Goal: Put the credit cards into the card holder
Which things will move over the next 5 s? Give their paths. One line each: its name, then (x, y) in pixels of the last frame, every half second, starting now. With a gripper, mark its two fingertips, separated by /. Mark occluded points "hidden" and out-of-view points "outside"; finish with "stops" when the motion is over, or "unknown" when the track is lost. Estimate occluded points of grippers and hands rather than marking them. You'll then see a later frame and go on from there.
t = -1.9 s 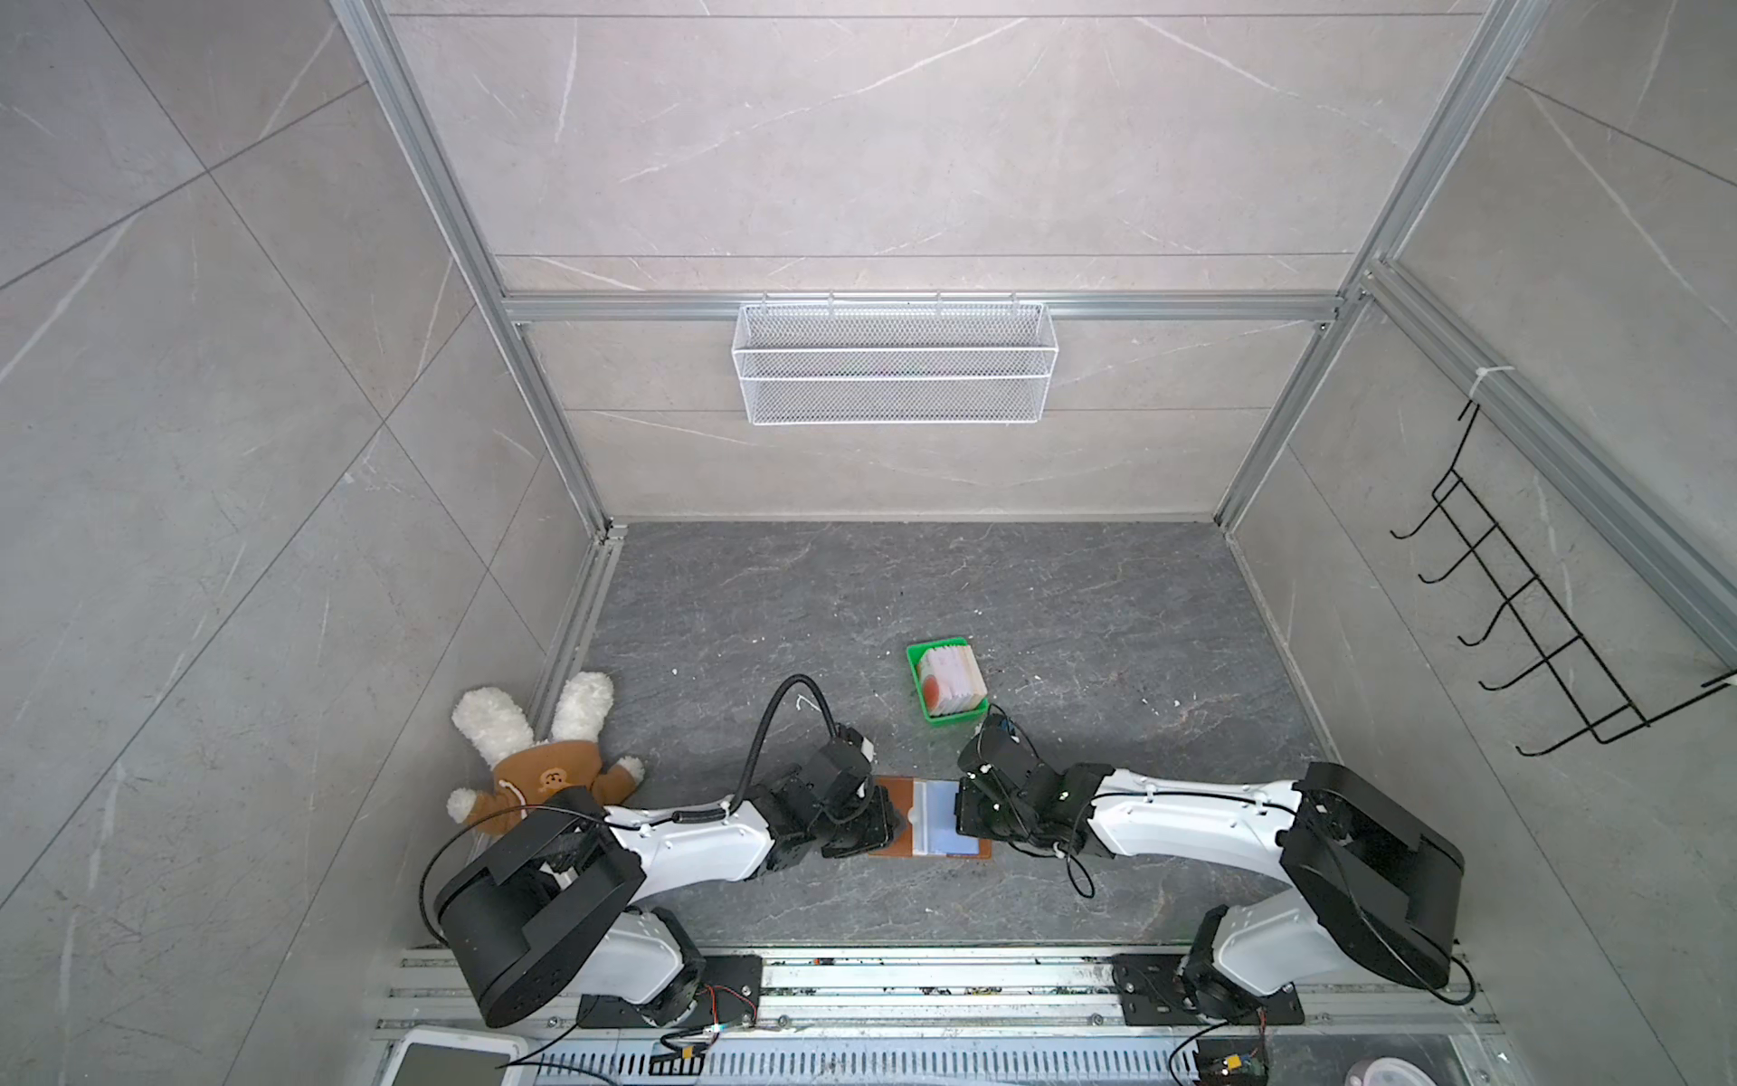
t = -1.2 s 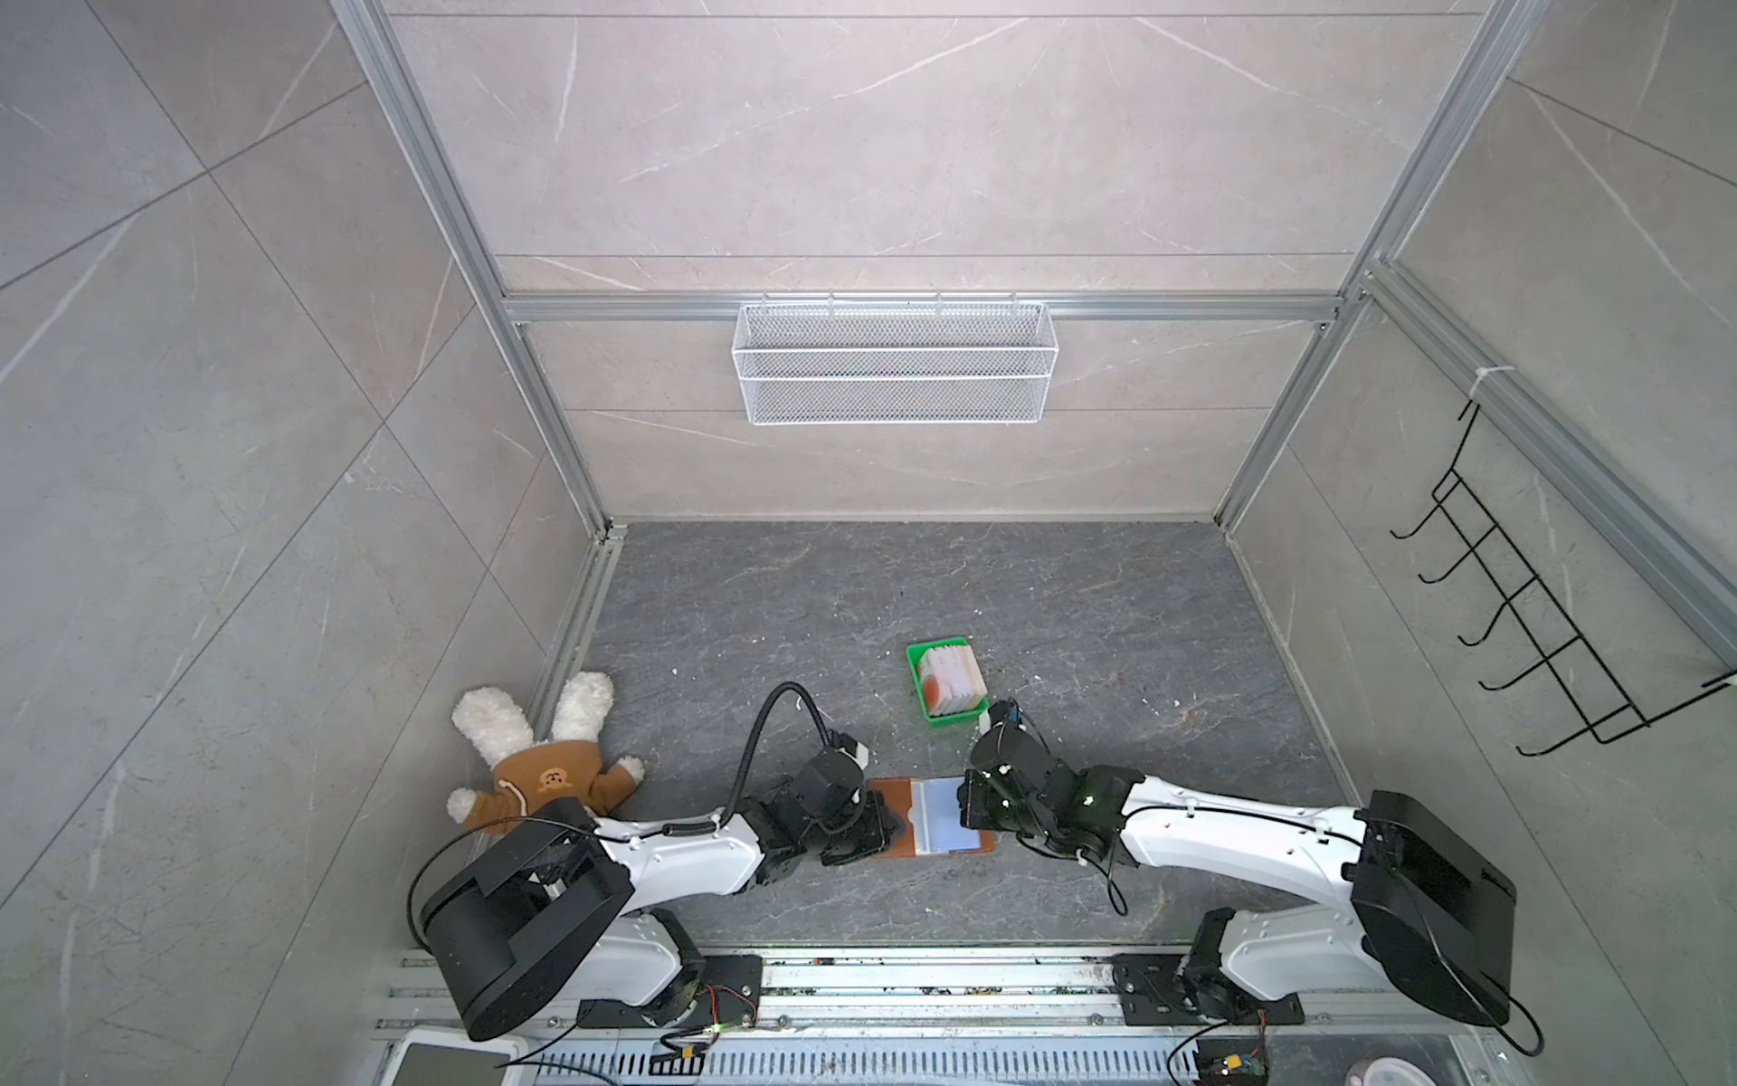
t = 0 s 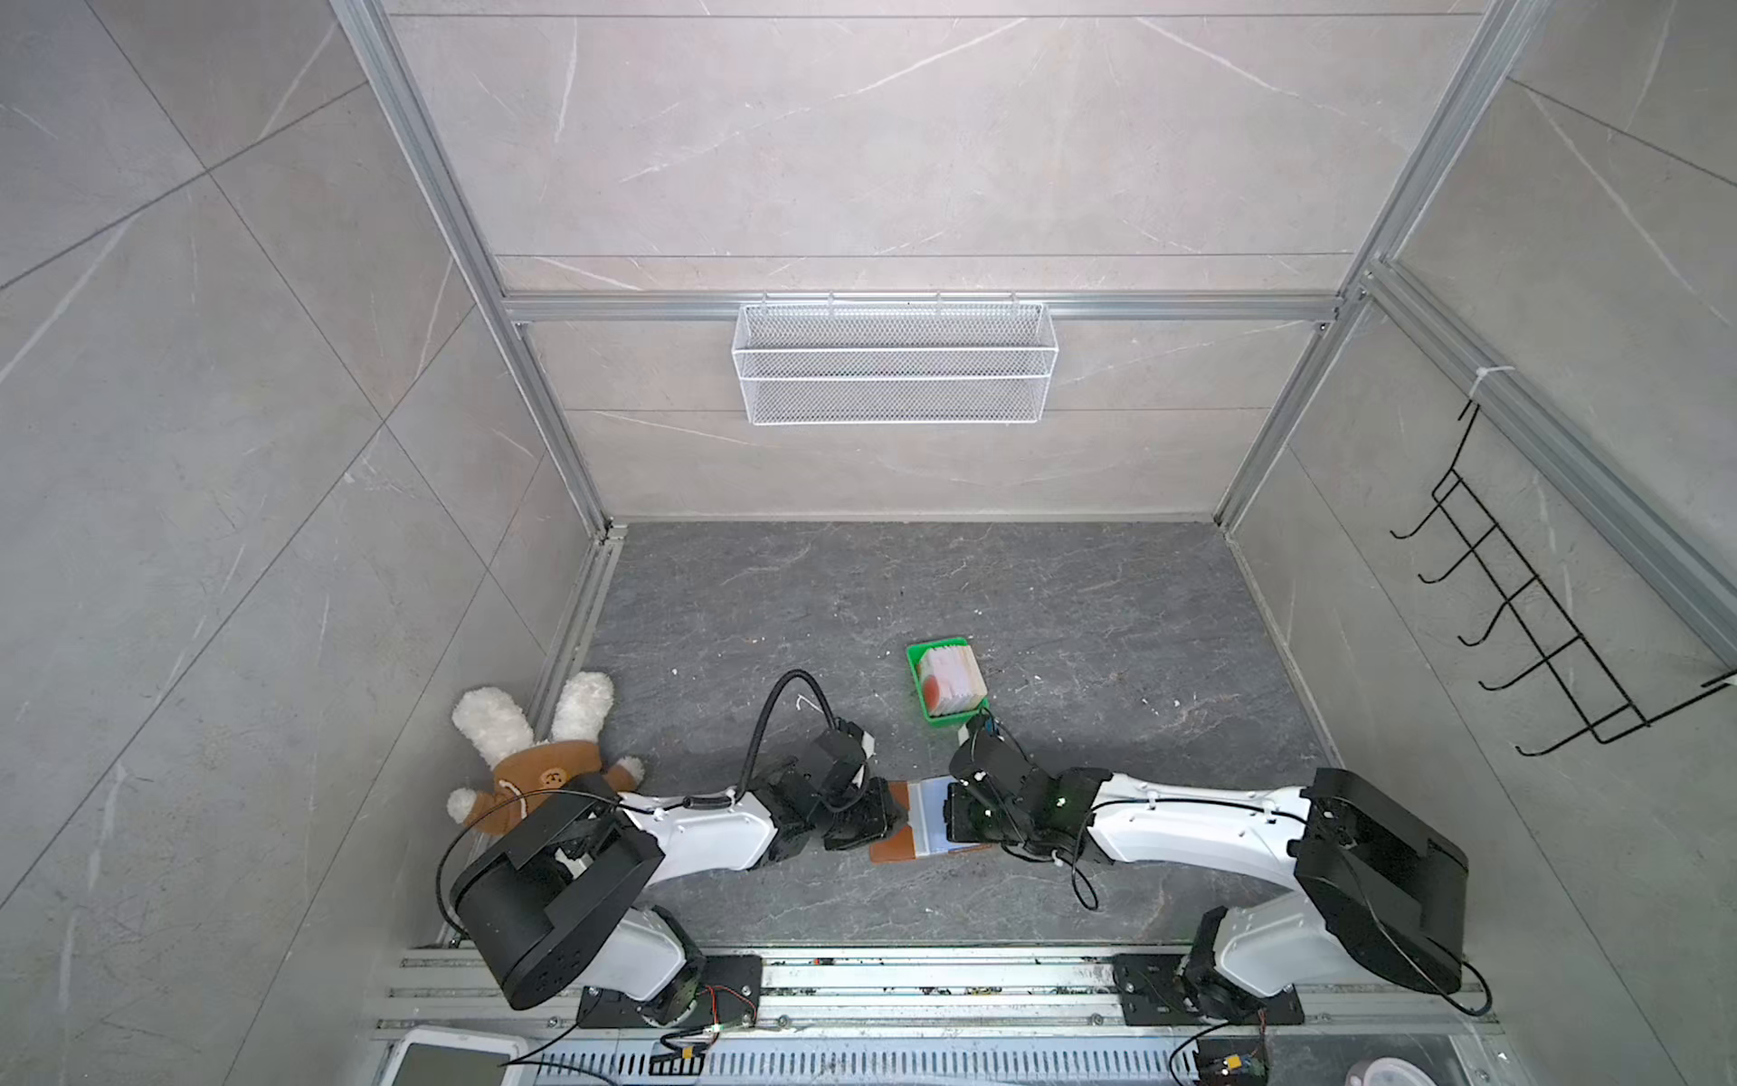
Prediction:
left gripper: (898, 823)/(898, 812) (901, 825)/(901, 814) (903, 825)/(903, 814) (904, 825)/(904, 814) (907, 825)/(907, 814) (911, 825)/(911, 814) (919, 795)/(921, 782) (917, 749)/(919, 735) (908, 702)/(911, 686) stops
right gripper: (947, 831)/(947, 814) (942, 831)/(942, 814) (947, 829)/(947, 813) (952, 827)/(952, 811) (954, 826)/(954, 811) (960, 830)/(960, 814) (979, 791)/(975, 773) (994, 736)/(989, 717) (1002, 702)/(997, 685) (1002, 699)/(997, 683) (1010, 714)/(1004, 698)

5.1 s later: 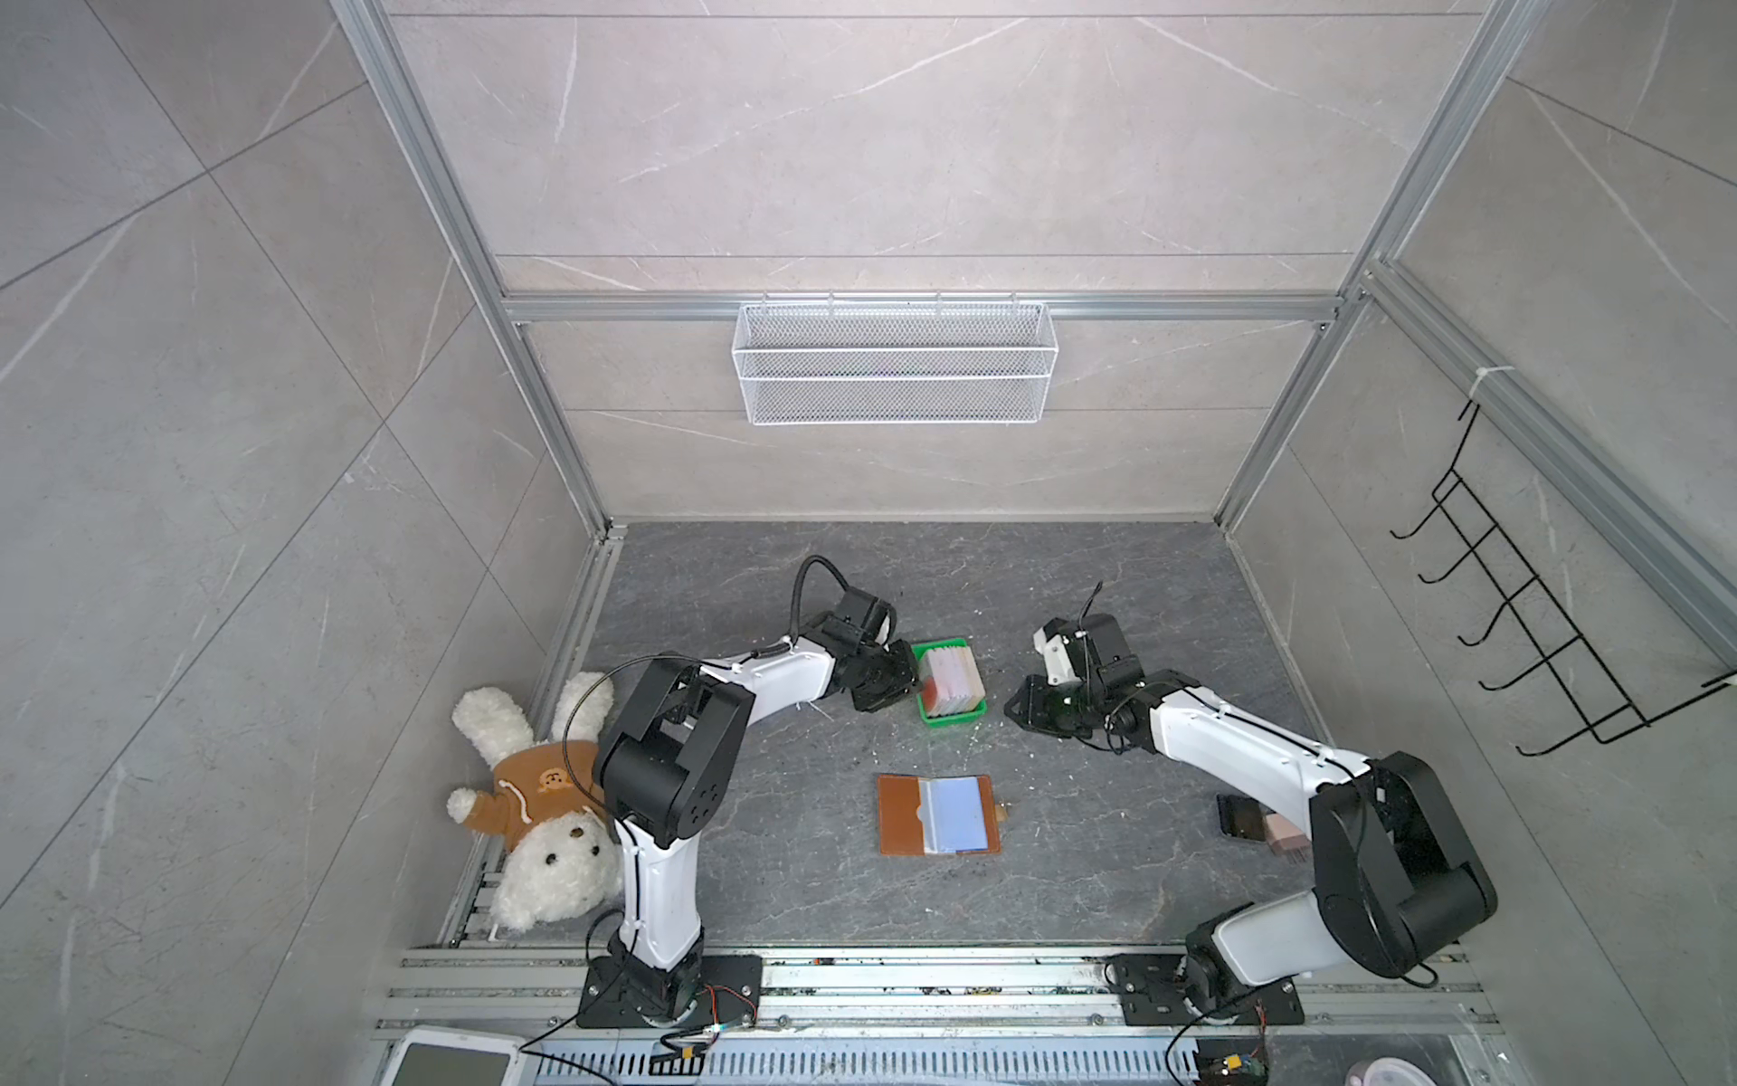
green plastic tray: (947, 681) (945, 698) (943, 715) stops
red and white credit card: (950, 679) (948, 696) (945, 713) stops
left gripper: (915, 690)/(923, 684) (911, 705)/(919, 700) stops
right gripper: (1012, 719)/(1007, 703) (1013, 732)/(1008, 715) (1015, 744)/(1009, 726) (987, 738)/(984, 716) (950, 733)/(947, 703) (929, 738)/(925, 704) (923, 744)/(918, 712) (922, 748)/(917, 715) (927, 745)/(922, 710) stops

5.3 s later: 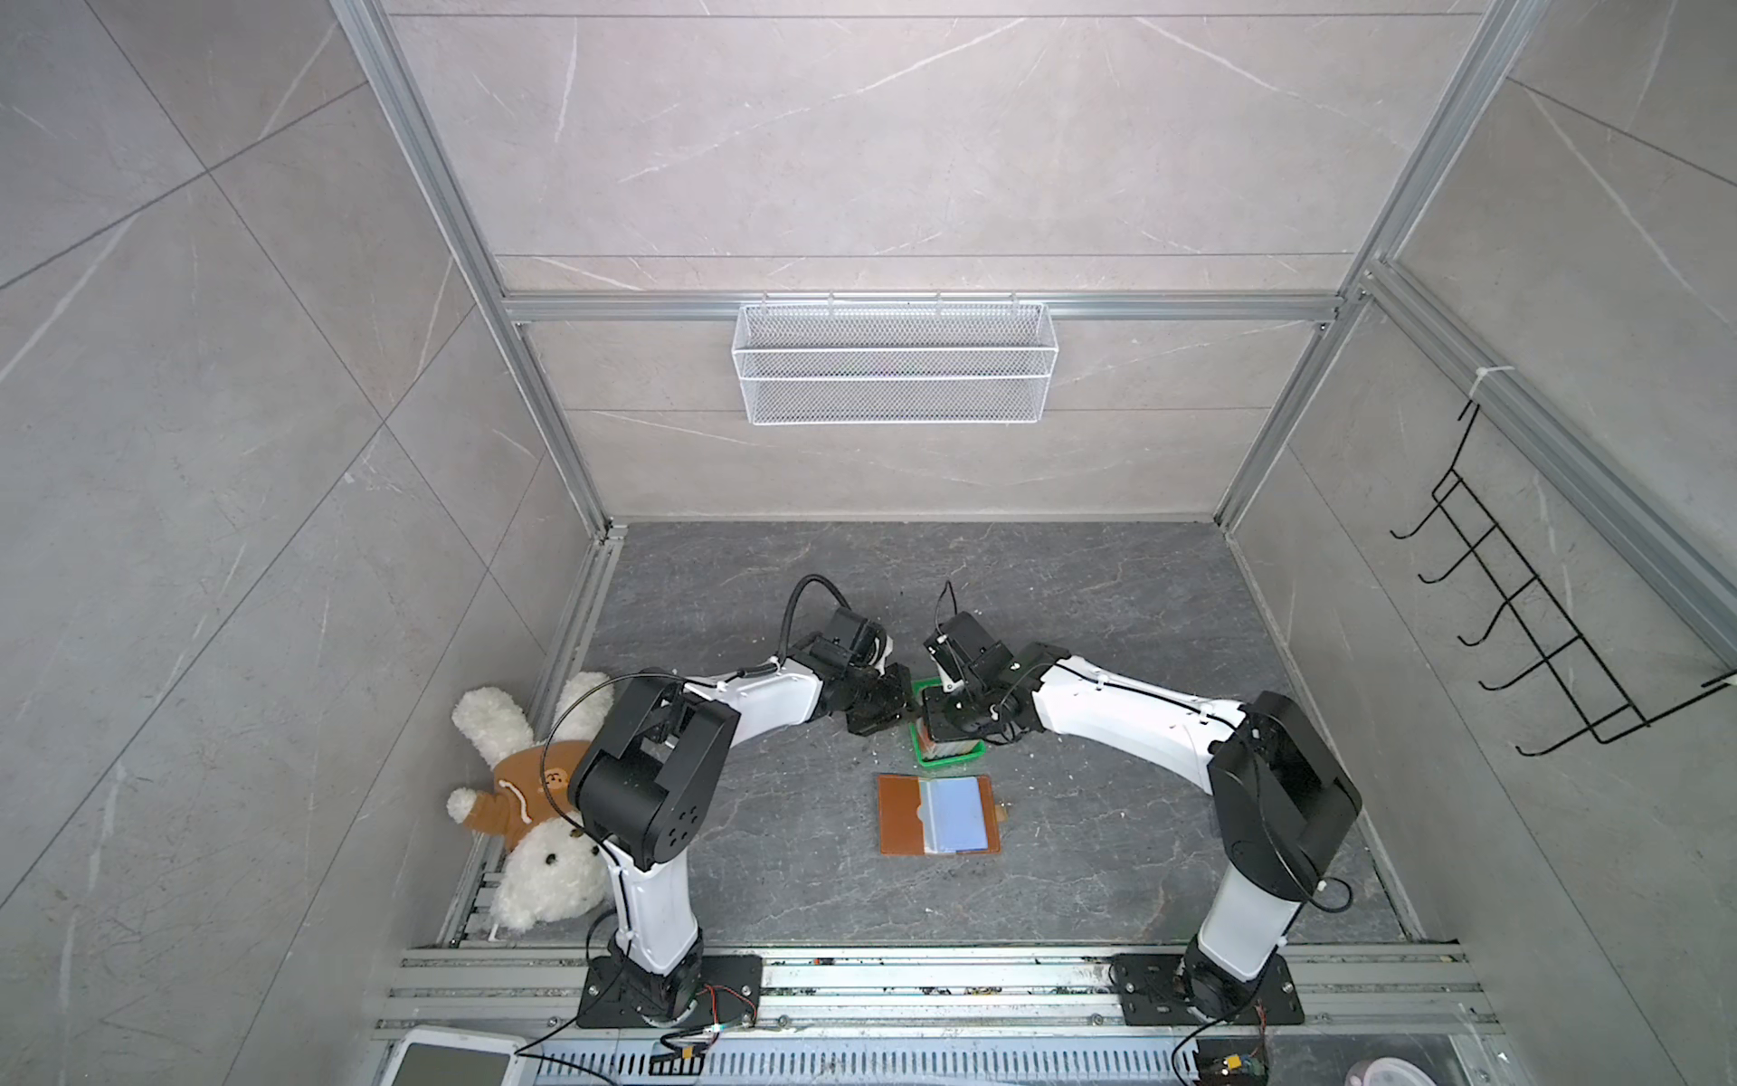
red and white credit card: (947, 719) (947, 717) (953, 719) (978, 717) (1004, 714) (1000, 714) (992, 722) (980, 736) (944, 773) (920, 801) (920, 803)
left gripper: (909, 717)/(917, 711) (909, 714)/(917, 709) (920, 736)/(920, 714) (947, 741)/(947, 715) (974, 747)/(974, 717) (988, 731)/(988, 715) (986, 732)/(986, 722) (974, 744)/(974, 736) (939, 781)/(939, 773) (915, 806)/(915, 798) (915, 809)/(915, 801)
right gripper: (931, 736)/(925, 711) (939, 736)/(936, 717) (974, 733)/(974, 722) (1000, 736)/(1000, 726) (1026, 738)/(1026, 730) (1022, 738)/(1022, 730) (1023, 749)/(1022, 738) (1026, 766)/(1023, 752) (1009, 805)/(1006, 789) (993, 831)/(990, 815) (989, 838)/(988, 819)

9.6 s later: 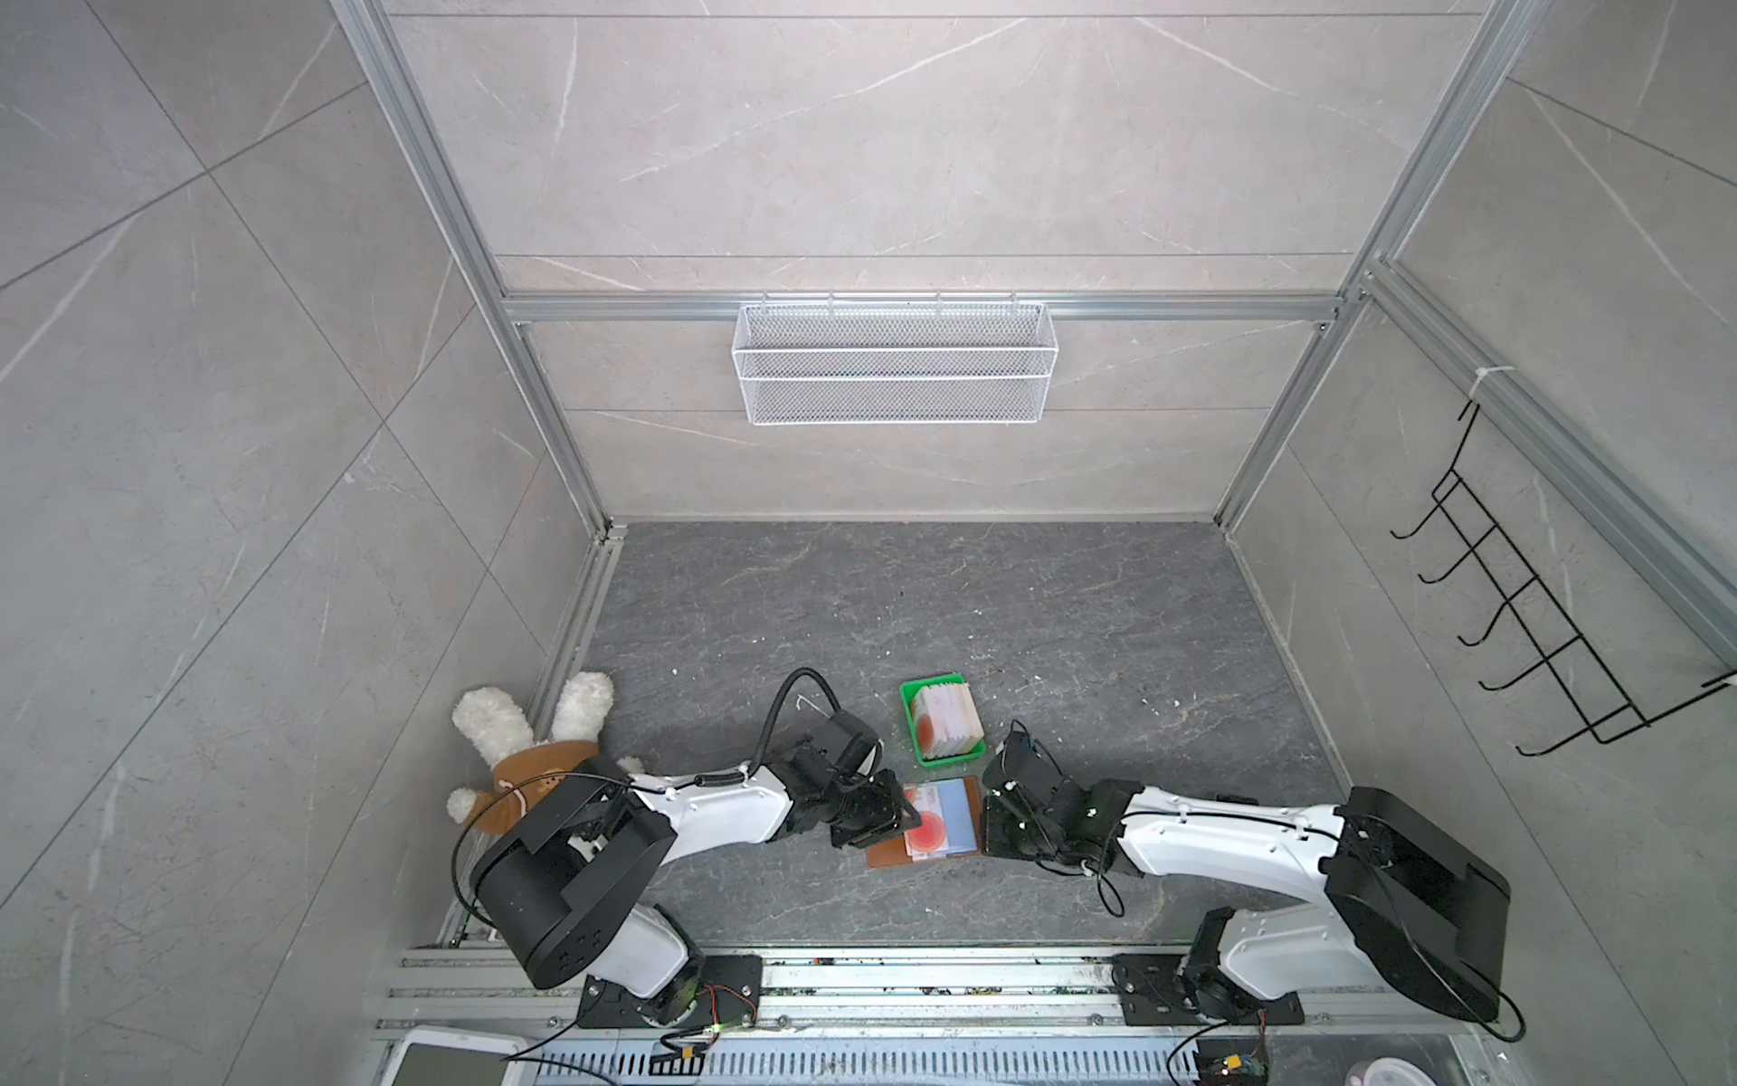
right gripper: (985, 828)/(982, 806) (980, 834)/(980, 812) (978, 834)/(978, 812) (977, 834)/(977, 812) (977, 834)/(977, 812) (975, 834)/(975, 812) (969, 834)/(968, 814) (962, 834)/(960, 818) stops

